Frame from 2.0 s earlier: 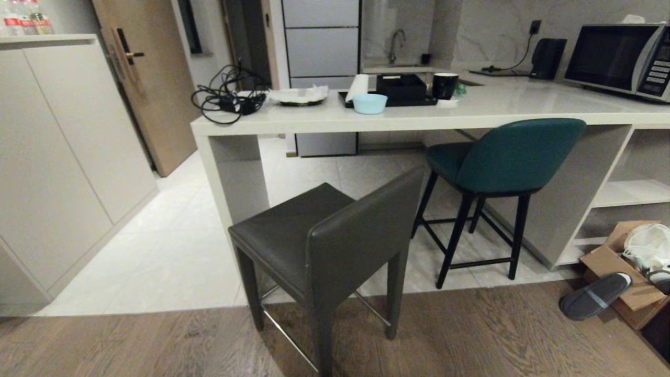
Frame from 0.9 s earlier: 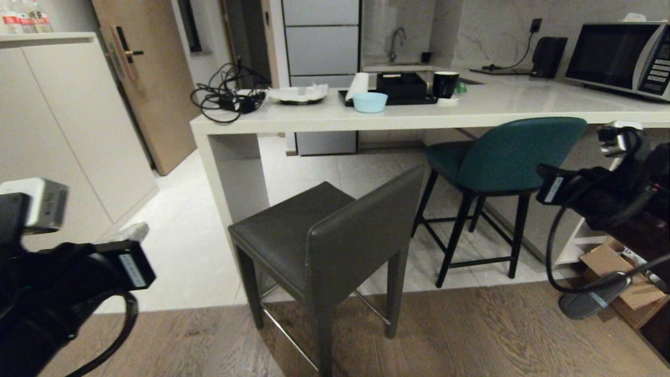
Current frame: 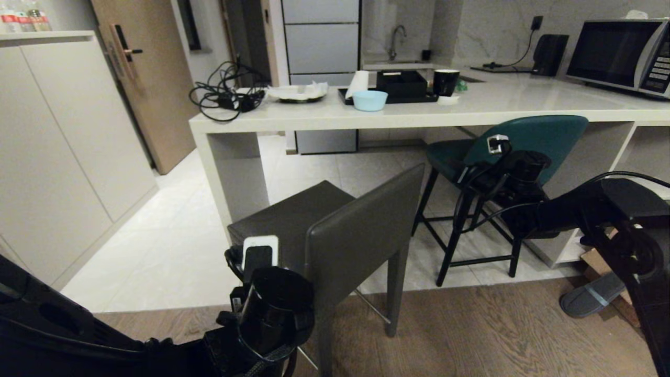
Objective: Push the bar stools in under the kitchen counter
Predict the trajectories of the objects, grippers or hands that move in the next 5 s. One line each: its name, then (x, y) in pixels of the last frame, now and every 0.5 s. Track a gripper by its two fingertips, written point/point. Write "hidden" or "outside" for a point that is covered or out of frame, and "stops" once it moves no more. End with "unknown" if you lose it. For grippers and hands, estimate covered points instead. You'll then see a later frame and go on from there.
left gripper: (262, 262)/(270, 263) (270, 262)/(278, 263) (269, 251)/(277, 252) (267, 231)/(275, 232) (264, 221)/(272, 222) (260, 211)/(268, 213) (256, 204)/(263, 206) (245, 207)/(253, 209) (250, 203)/(257, 205) (255, 199)/(262, 201) (253, 195)/(261, 197)
right gripper: (457, 181)/(462, 176) (424, 180)/(427, 175) (421, 186)/(424, 182) (422, 188)/(425, 184) (423, 185)/(426, 180) (423, 181)/(427, 176) (426, 177)/(430, 173) (437, 177)/(441, 173) (422, 185)/(426, 180) (408, 192)/(412, 187) (397, 196)/(401, 192)

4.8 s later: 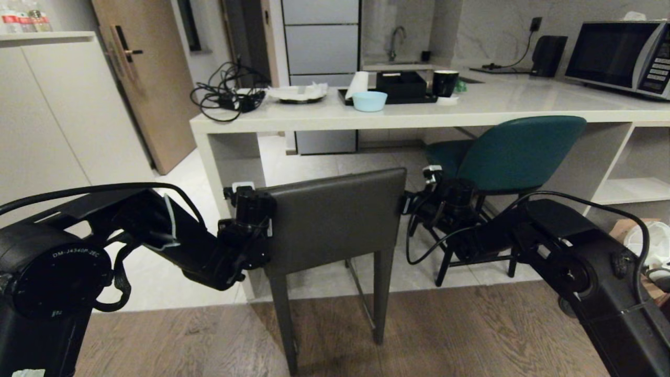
dark gray bar stool: (329, 248) (318, 247) (314, 246) (314, 246) (314, 246) (314, 250) (312, 271) stops
left gripper: (258, 197)/(265, 199) (247, 192)/(255, 194) (243, 194)/(250, 196) (231, 214)/(238, 216) (219, 259)/(227, 259) (229, 249)/(237, 249) (231, 247)/(239, 246) (228, 248)/(237, 247) (230, 249)/(238, 248) (230, 257)/(238, 257) (195, 243)/(203, 243)
right gripper: (399, 196)/(403, 192) (393, 197)/(398, 193) (396, 193)/(400, 189) (435, 206)/(440, 202) (420, 230)/(425, 225) (389, 227)/(395, 223) (377, 236)/(383, 232) (374, 241)/(379, 237) (373, 243)/(378, 239) (379, 242)/(385, 237) (417, 223)/(422, 218)

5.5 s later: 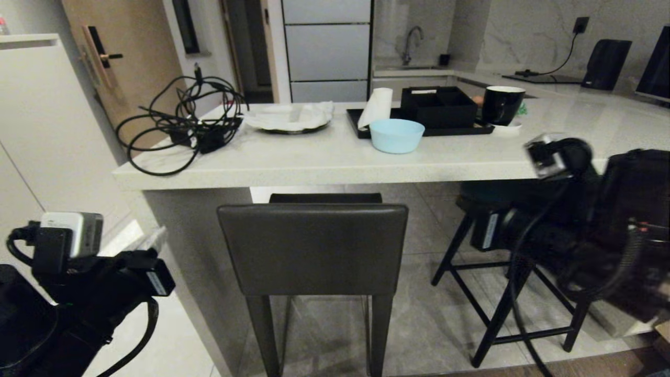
dark gray bar stool: (313, 275) (313, 275) (313, 275) (313, 275) (313, 275) (313, 275) (313, 275) (313, 275) (313, 275) (314, 275) (294, 275)

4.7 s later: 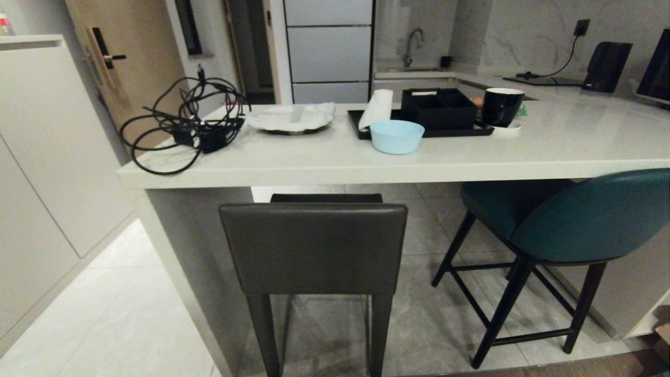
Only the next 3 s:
dark gray bar stool: (314, 275) (277, 275) (242, 274) (208, 272) (197, 268) (191, 260) (191, 260)

